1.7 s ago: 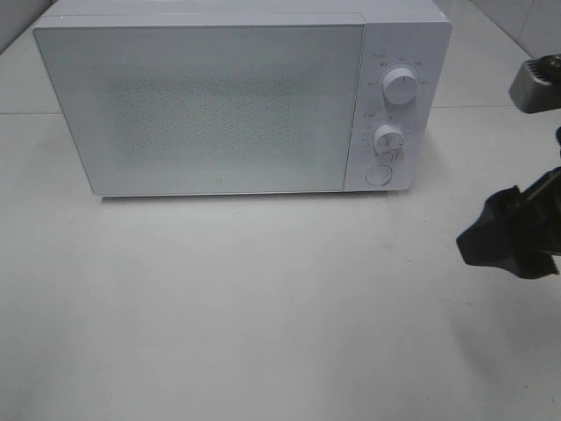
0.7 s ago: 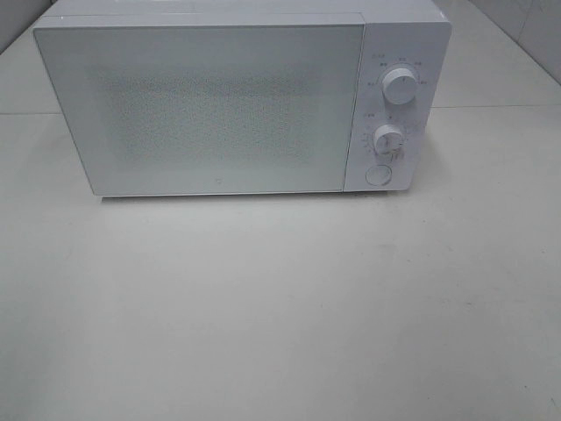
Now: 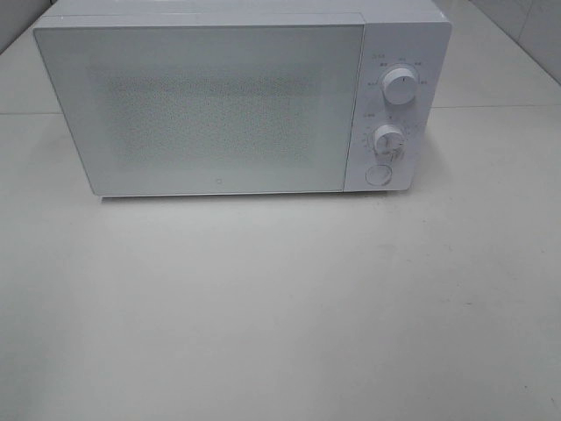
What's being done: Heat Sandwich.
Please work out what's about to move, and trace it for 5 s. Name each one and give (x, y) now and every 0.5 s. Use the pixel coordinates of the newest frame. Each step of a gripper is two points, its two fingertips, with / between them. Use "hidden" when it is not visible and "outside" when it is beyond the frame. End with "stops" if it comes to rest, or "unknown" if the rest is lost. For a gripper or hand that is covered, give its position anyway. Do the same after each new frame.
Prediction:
right gripper: outside outside outside outside (517, 107)/(515, 125) (500, 125)/(499, 155) (447, 157)/(440, 195) (428, 164)/(420, 202) (420, 165)/(413, 202) (412, 166)/(406, 202) (415, 172)/(412, 219)

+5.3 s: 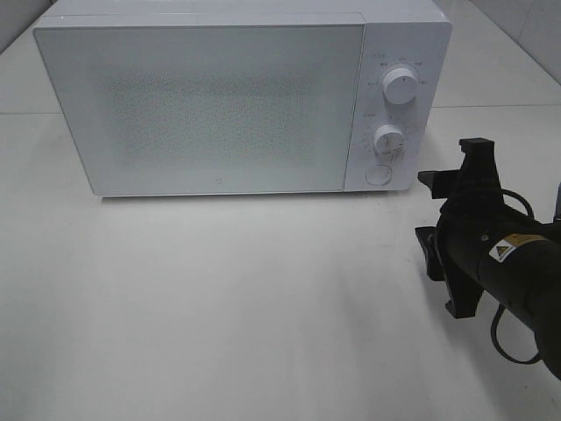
white microwave door: (209, 111) (209, 111) (209, 111) (209, 111) (209, 111) (209, 111) (203, 124) (193, 148) (157, 181) (133, 194) (132, 195)
right gripper: (419, 176)/(417, 231) (421, 200)/(422, 218) (410, 199)/(412, 207) (394, 189)/(396, 196) (380, 176)/(381, 182) (375, 171)/(376, 178) stops

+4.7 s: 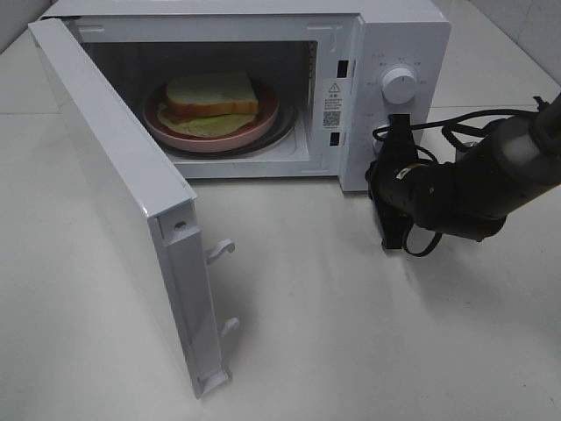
right gripper: (373, 169)/(373, 175) (373, 169)/(374, 175) (380, 171)/(380, 178) (386, 179)/(388, 186) (387, 209)/(394, 217) (407, 228)/(414, 240) (428, 240)/(434, 253) (442, 252)/(447, 263) (456, 264)/(459, 273) (425, 238)/(428, 246) (358, 189)/(357, 207)

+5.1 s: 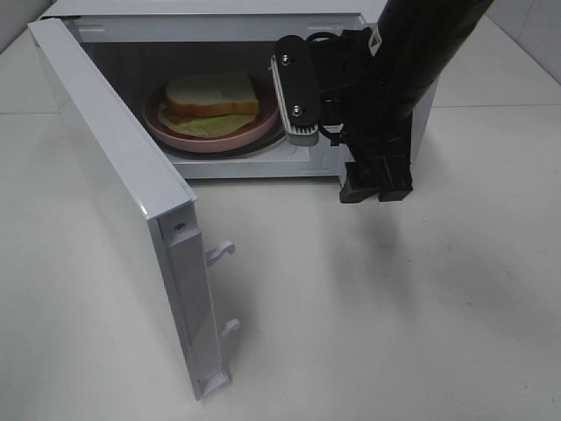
pink plate with sandwich: (211, 112) (211, 112) (211, 112) (211, 112) (211, 112) (211, 112) (217, 111) (220, 114) (218, 123) (212, 122) (217, 131)
right gripper: (344, 178)/(342, 199) (303, 161)/(302, 187) (262, 156)/(266, 182) (243, 148)/(246, 173) (230, 141)/(233, 166) (224, 139)/(226, 163) (228, 147)/(229, 155) (231, 152)/(232, 160) (246, 157)/(247, 165) (256, 148)/(256, 157) (274, 154)/(274, 163)

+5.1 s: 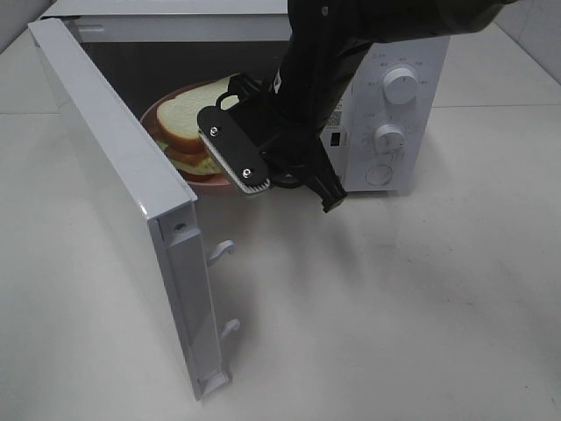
pink plate with sandwich: (218, 132) (233, 153) (258, 176) (306, 212) (361, 237) (432, 240) (508, 232) (547, 228) (559, 215) hidden hidden
right gripper: (277, 155)/(277, 164) (301, 169)/(300, 179) (334, 187)/(333, 197) (390, 220)/(389, 232) (451, 245)/(451, 258) (508, 263)/(508, 276) (559, 280)/(559, 292) (559, 286)/(559, 298) (559, 263)/(559, 275) outside (559, 241)/(559, 253)

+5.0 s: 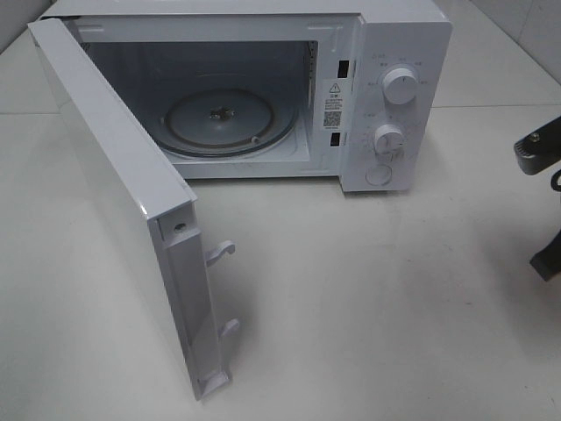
right gripper: (559, 241)/(559, 253) (559, 238)/(559, 249) (559, 250)/(558, 260) (554, 260)/(547, 271) (553, 258)/(541, 272) (549, 248)/(527, 271) (549, 237)/(530, 259) (549, 230)/(532, 252) outside outside outside

